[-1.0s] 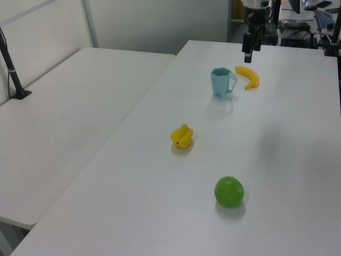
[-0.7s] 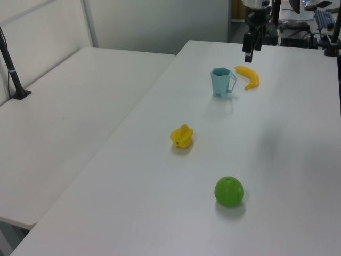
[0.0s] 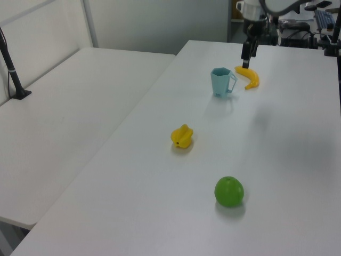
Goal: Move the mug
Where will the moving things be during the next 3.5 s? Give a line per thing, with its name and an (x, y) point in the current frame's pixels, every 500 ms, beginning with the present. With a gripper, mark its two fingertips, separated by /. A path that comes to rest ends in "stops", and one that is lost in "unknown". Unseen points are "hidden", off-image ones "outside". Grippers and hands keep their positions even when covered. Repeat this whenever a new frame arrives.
light blue hexagonal mug: (222, 82) (222, 82) (222, 82) (217, 82) (216, 89) (237, 101) (244, 105) (244, 105)
gripper: (252, 58)/(245, 68) (247, 72)/(240, 83) (237, 82)/(233, 90) (230, 86)/(229, 89) (230, 92)/(228, 95) (254, 104)/(252, 107) (264, 93)/(258, 105) (264, 54)/(256, 66)

